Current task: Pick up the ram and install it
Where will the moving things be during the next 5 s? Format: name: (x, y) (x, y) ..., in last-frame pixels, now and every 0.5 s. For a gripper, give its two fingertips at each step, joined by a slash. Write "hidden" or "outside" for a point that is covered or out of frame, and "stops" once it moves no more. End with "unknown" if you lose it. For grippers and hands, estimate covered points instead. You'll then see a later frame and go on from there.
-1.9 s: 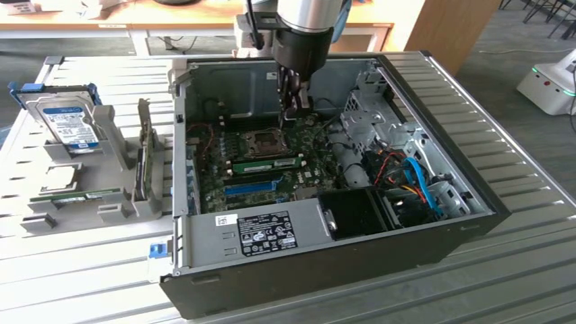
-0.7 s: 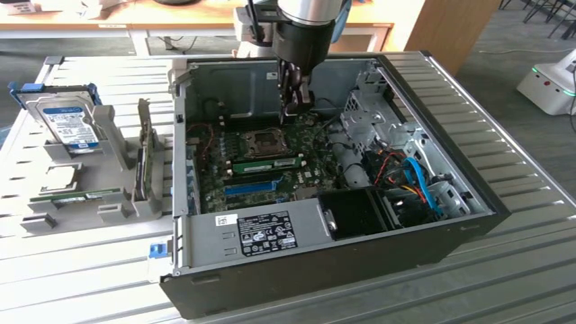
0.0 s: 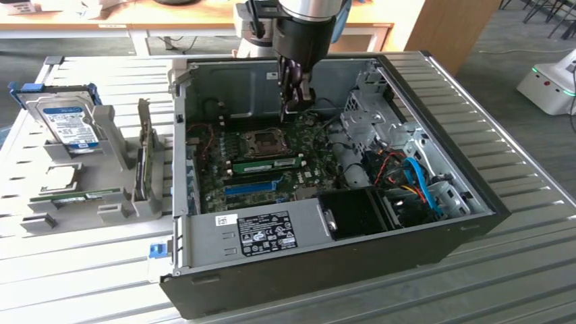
robot gripper: (282, 120)/(283, 122) (282, 120)/(283, 122) (282, 120)/(283, 121) (283, 119)/(283, 121) (283, 119)/(284, 121) (284, 119)/(285, 121) (284, 119)/(285, 121) (290, 118)/(291, 120) (296, 117)/(297, 119) (301, 117)/(302, 119) (302, 118)/(303, 119)

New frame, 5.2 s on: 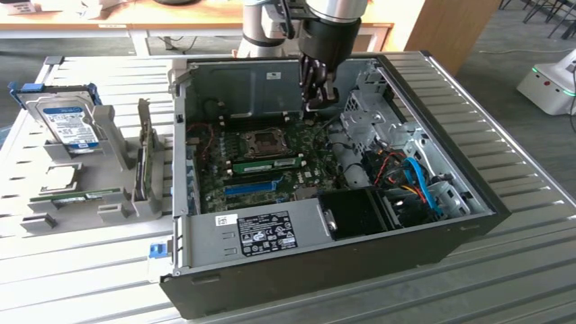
robot gripper: (302, 118)/(303, 120) (302, 120)/(303, 122) (301, 123)/(302, 125) (300, 125)/(301, 127) (299, 127)/(300, 129) (299, 129)/(300, 131) (298, 132)/(299, 134) (297, 134)/(298, 136) (297, 136)/(298, 138) stops

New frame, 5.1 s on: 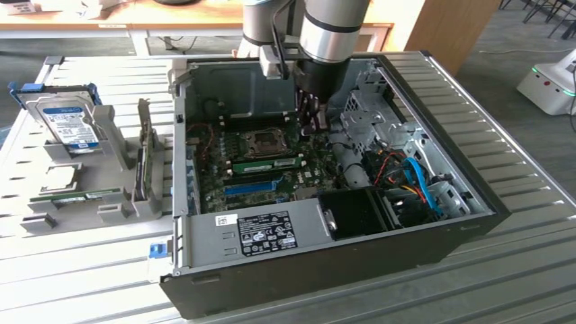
robot gripper: (296, 141)/(297, 143) (296, 143)/(297, 145) (296, 145)/(297, 147) (296, 147)/(297, 148) (296, 148)/(296, 150) (295, 150)/(296, 151) (295, 152)/(296, 154) (295, 153)/(296, 155) stops

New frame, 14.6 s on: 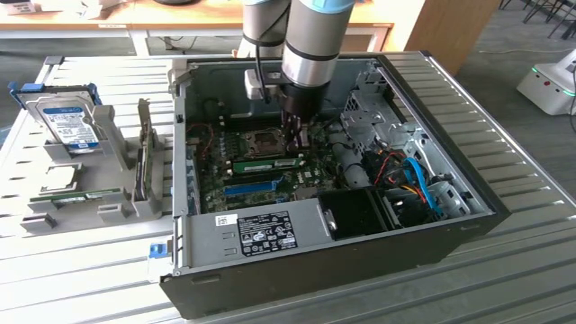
robot gripper: (284, 156)/(285, 157) (280, 156)/(281, 158) (275, 157)/(276, 159) (271, 158)/(271, 160) (266, 158)/(267, 160) (262, 158)/(263, 160) (260, 159)/(261, 160) stops

